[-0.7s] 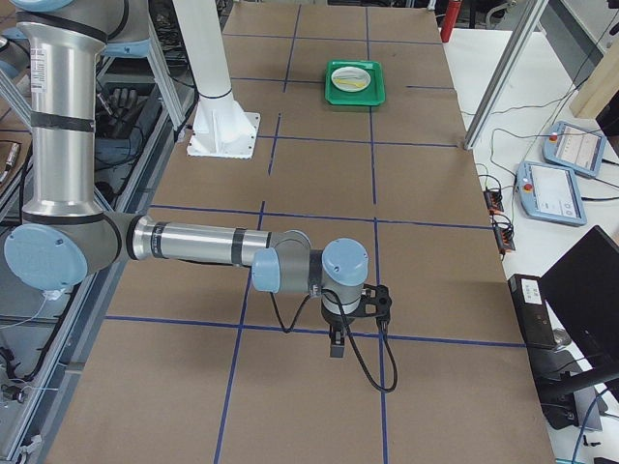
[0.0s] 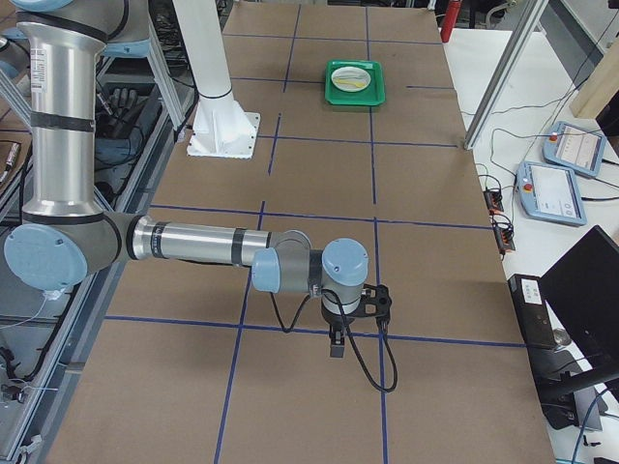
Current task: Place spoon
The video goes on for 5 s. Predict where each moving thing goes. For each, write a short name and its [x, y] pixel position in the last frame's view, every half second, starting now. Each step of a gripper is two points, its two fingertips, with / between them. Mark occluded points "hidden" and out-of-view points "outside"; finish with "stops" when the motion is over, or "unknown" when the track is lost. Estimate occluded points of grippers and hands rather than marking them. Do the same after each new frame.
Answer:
right gripper: outside outside [356, 31]/[356, 28] [354, 47]/[354, 43] [352, 69]/[352, 65] [349, 82]/[349, 79] [348, 84]/[348, 81] [347, 85]/[347, 82] [347, 85]/[347, 82] [350, 87]/[350, 85] [352, 90]/[352, 87]

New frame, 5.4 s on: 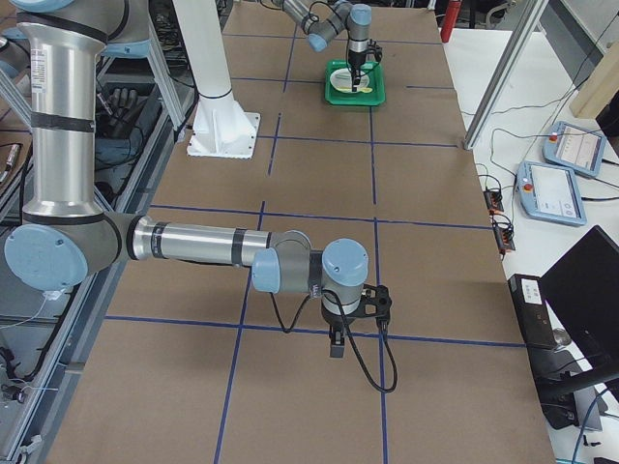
right gripper: [354, 92]/[354, 89] [354, 94]/[354, 91] [355, 97]/[355, 94] [355, 98]/[355, 95] [357, 93]/[357, 90] [359, 76]/[359, 72] [363, 53]/[363, 49] outside outside outside outside

